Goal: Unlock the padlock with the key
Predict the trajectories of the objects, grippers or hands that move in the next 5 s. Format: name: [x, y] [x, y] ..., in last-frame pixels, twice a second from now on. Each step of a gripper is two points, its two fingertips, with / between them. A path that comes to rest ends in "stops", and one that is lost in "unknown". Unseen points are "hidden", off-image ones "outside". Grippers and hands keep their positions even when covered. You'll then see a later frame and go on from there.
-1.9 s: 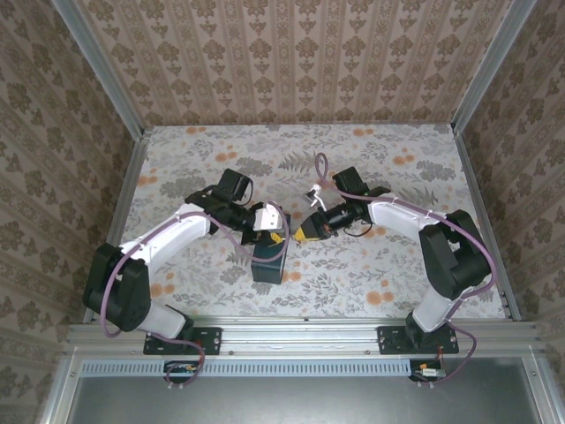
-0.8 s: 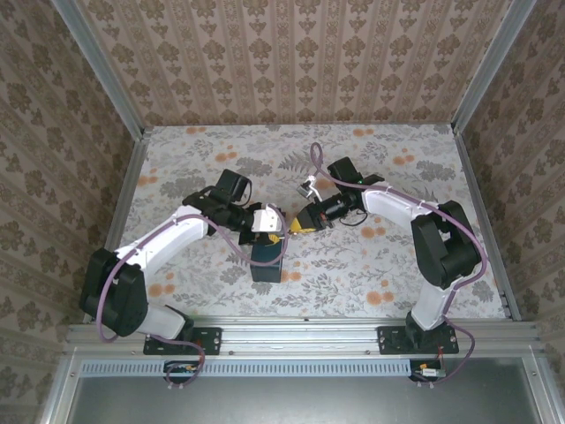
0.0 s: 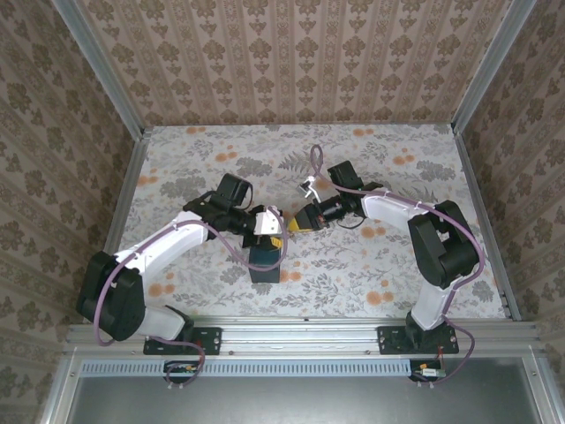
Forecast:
robot's right gripper: [289, 228]/[289, 228] [290, 230]/[290, 230] [291, 234]/[292, 234] [291, 229]/[291, 229] [297, 224]/[300, 228] [292, 225]/[295, 229] [286, 227]/[290, 232] [286, 230]/[289, 235] [286, 231]/[289, 235] [286, 233]/[289, 238] [286, 236]/[289, 240]

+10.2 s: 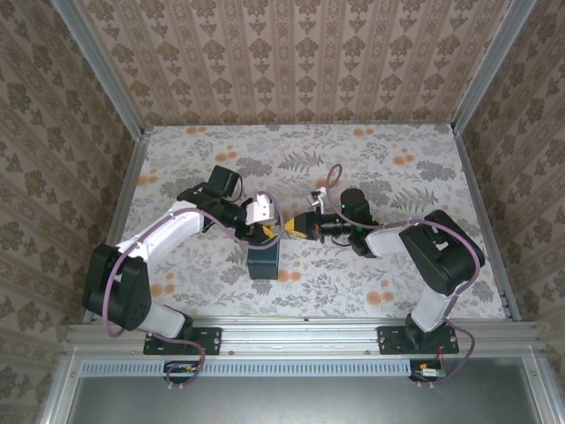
robot's right gripper: [285, 228]/[285, 228] [281, 226]/[281, 227] [279, 227]/[283, 231] [294, 230]/[298, 234] [292, 220]/[296, 227] [290, 223]/[293, 230] [289, 223]/[293, 230] [290, 223]/[293, 228] [289, 220]/[291, 224] [288, 221]/[288, 222] [280, 219]/[280, 219]

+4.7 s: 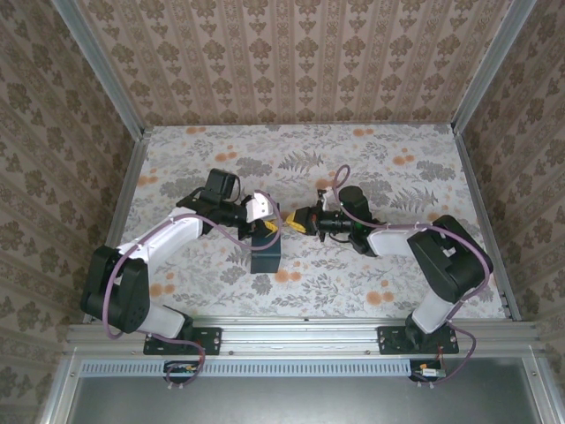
robot's right gripper: [286, 220]/[287, 221] [279, 217]/[279, 218] [278, 221]/[279, 223] [285, 227]/[290, 231] [301, 219]/[307, 218] [289, 229]/[292, 223] [281, 223]/[282, 221] [279, 222]/[279, 222] [278, 223]/[278, 223] [282, 221]/[287, 230] [301, 216]/[308, 214]

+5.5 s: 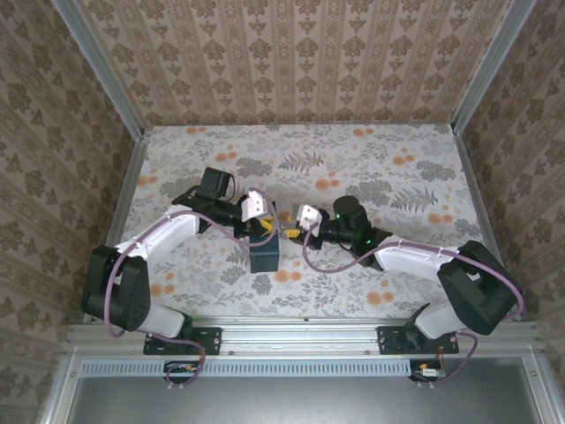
small metal padlock: [271, 224] [271, 224] [270, 223] [270, 223] [269, 223] [269, 224] [269, 225] [269, 227] [267, 231] [264, 232] [261, 232]
small silver key on ring: [283, 228] [283, 228] [282, 229] [282, 229] [282, 229] [282, 229] [282, 229] [282, 230] [280, 234] [277, 235] [274, 235]
robot's left gripper: [272, 223]/[272, 227] [271, 222]/[271, 227] [271, 222]/[271, 227] [271, 222]/[271, 227] [271, 222]/[271, 227] [271, 222]/[271, 226] [271, 222]/[271, 225] [270, 221]/[270, 223] [266, 219]/[267, 223] [255, 207]/[257, 213] [257, 225]/[260, 238]
robot's right gripper: [286, 229]/[290, 218] [287, 230]/[290, 218] [285, 229]/[288, 219] [283, 225]/[286, 216] [284, 225]/[287, 215] [284, 226]/[286, 217] [284, 224]/[285, 219] [285, 225]/[286, 222] [284, 232]/[284, 231] [279, 235]/[280, 234] [276, 234]/[277, 233]

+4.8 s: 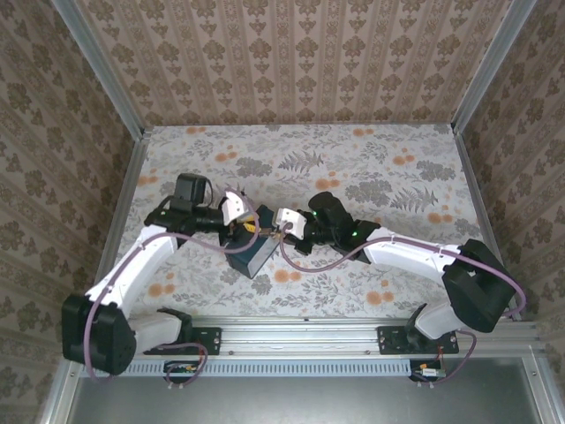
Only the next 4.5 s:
robot's left gripper: [257, 218]/[260, 230] [256, 229]/[259, 243] [244, 222]/[249, 237] [241, 216]/[246, 229] [243, 215]/[247, 227] [242, 214]/[247, 226] [243, 214]/[247, 226] [243, 214]/[247, 225] [248, 217]/[252, 230] [252, 224]/[255, 239]

